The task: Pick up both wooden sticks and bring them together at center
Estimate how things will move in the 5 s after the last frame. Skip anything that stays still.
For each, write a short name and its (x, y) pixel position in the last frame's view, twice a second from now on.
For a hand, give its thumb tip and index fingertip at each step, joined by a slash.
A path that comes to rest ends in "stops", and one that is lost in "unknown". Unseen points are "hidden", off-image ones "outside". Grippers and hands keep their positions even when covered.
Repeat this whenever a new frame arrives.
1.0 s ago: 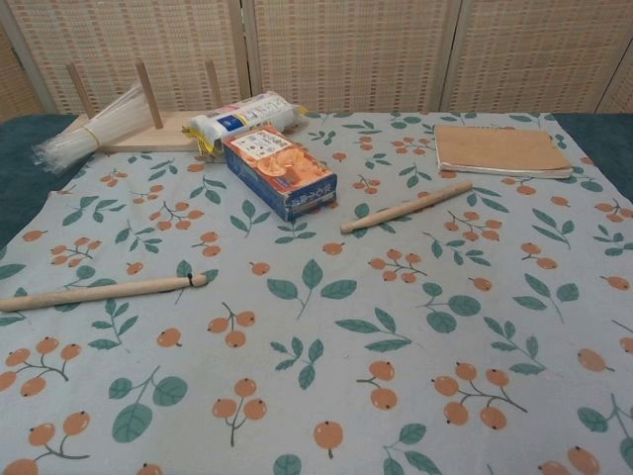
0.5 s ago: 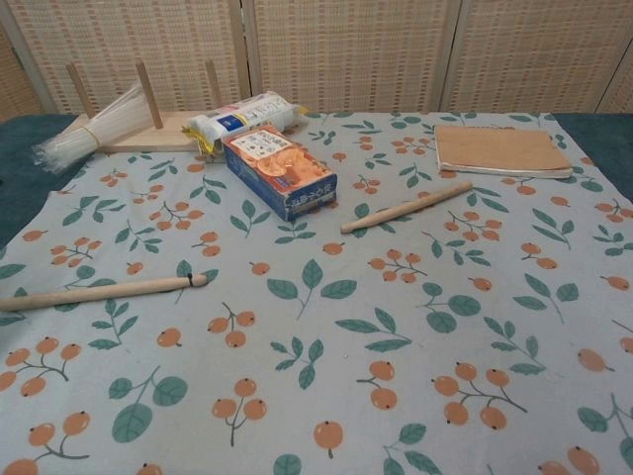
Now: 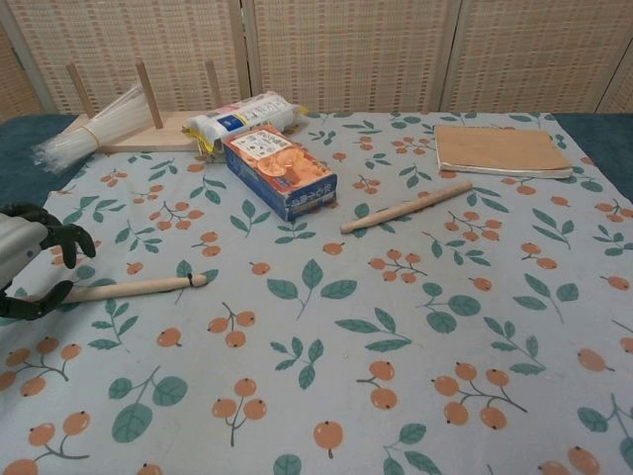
wooden stick with black band: (100, 293) (100, 293) (101, 290) (107, 279) (83, 232) (66, 216) (62, 216) (63, 221) (57, 211) (71, 184) (135, 167)
plain wooden stick: (407, 208) (407, 208) (407, 208) (407, 208) (407, 208) (407, 208) (407, 208) (418, 216) (428, 206) (398, 200) (312, 198)
left robot hand: (69, 285)/(92, 254) (74, 300)/(92, 273) (75, 300)/(81, 284) (79, 295)/(86, 276) (52, 255)/(59, 234) (35, 239)/(42, 219) (30, 239)/(37, 219) (32, 243)/(39, 223) (27, 233)/(34, 213) (43, 209)/(47, 190) (103, 197)/(107, 177)
right robot hand: outside outside outside outside (589, 236)/(537, 156) (488, 227)/(451, 180) (444, 219)/(423, 194) (446, 218)/(436, 202) (456, 211)/(448, 197) (425, 219)/(424, 205) (343, 232)/(347, 216)

